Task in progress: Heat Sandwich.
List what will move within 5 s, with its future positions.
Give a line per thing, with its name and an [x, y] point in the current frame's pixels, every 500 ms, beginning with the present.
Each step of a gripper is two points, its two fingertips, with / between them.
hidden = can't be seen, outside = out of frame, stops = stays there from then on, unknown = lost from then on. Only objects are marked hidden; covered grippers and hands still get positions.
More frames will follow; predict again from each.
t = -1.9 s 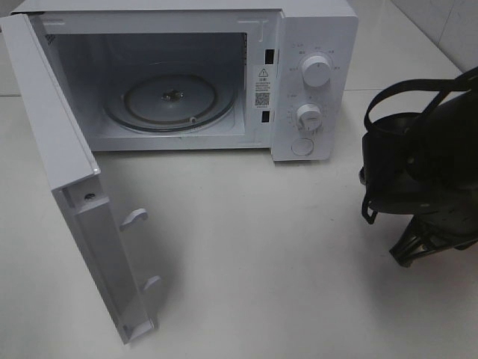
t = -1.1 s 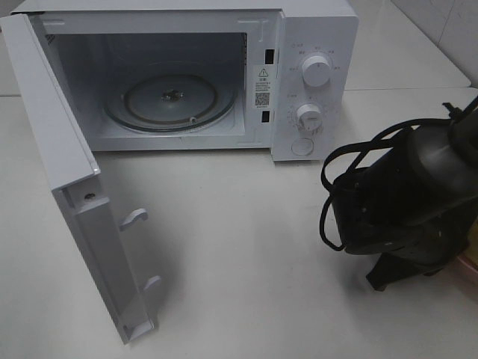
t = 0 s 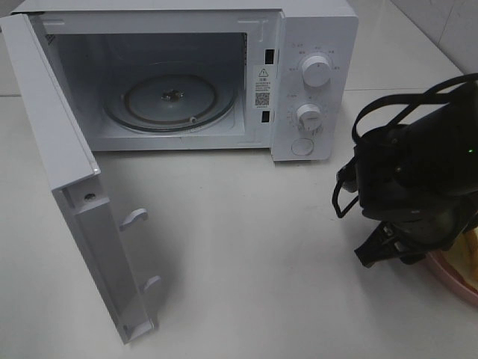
right gripper: [412, 239]/[438, 230] [407, 237]/[442, 235] [402, 235]/[446, 240] [402, 248]/[448, 256] outside outside outside outside outside outside outside

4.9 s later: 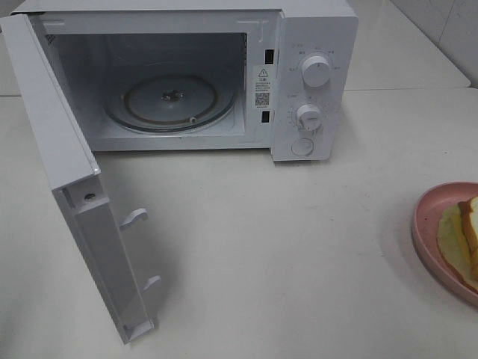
white microwave door: [76, 178] [76, 178] [76, 178] [76, 178] [106, 154] [148, 111] [149, 94] [150, 91] stops
left gripper: outside outside outside outside [57, 110]/[66, 157] [123, 100]/[149, 141] [178, 82]/[213, 117] [221, 73]/[260, 103] [244, 75]/[286, 103] [247, 75]/[289, 104] [233, 93]/[274, 123]

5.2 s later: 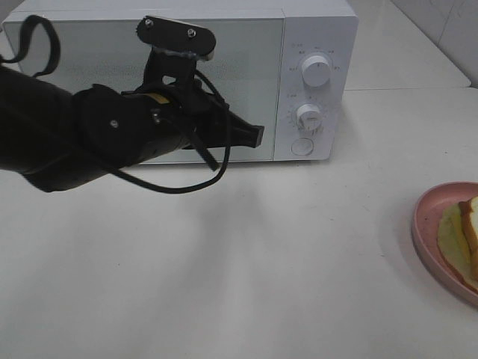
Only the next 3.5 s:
left gripper: [223, 105]/[263, 135] [203, 156]/[217, 168] [76, 148]/[105, 183] outside outside outside outside outside

